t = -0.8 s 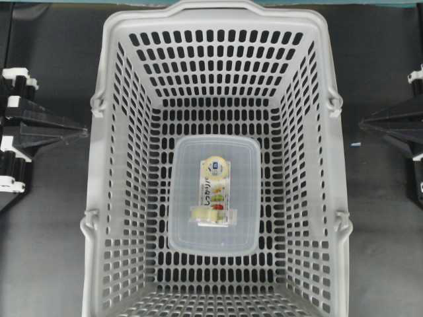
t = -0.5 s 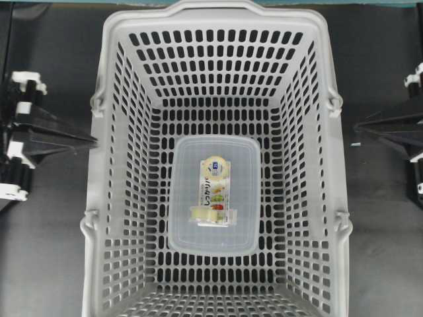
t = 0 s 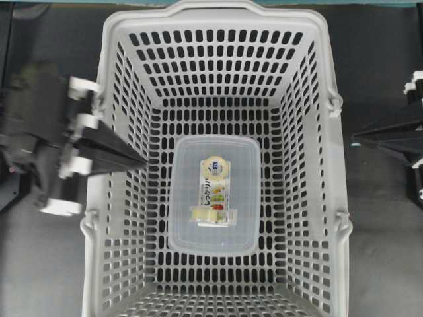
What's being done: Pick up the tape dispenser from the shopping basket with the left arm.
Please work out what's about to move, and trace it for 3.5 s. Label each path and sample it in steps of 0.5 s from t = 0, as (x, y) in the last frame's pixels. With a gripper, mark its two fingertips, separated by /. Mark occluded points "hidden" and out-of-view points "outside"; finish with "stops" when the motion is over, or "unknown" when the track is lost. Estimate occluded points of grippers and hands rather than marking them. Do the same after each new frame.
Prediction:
clear tape dispenser with yellow roll: (213, 215) (213, 215) (213, 215) (213, 215) (216, 214) (224, 206) (230, 197) (230, 194)
left gripper: (147, 160)/(146, 165) (174, 164)/(173, 195) (202, 168)/(200, 225) (211, 191)/(208, 227) (213, 203)/(211, 222) (218, 196)/(217, 213) (223, 187)/(222, 205) (223, 184)/(222, 202)
right gripper: (351, 134)/(351, 138) (356, 125)/(359, 147) (360, 115)/(367, 155) stops

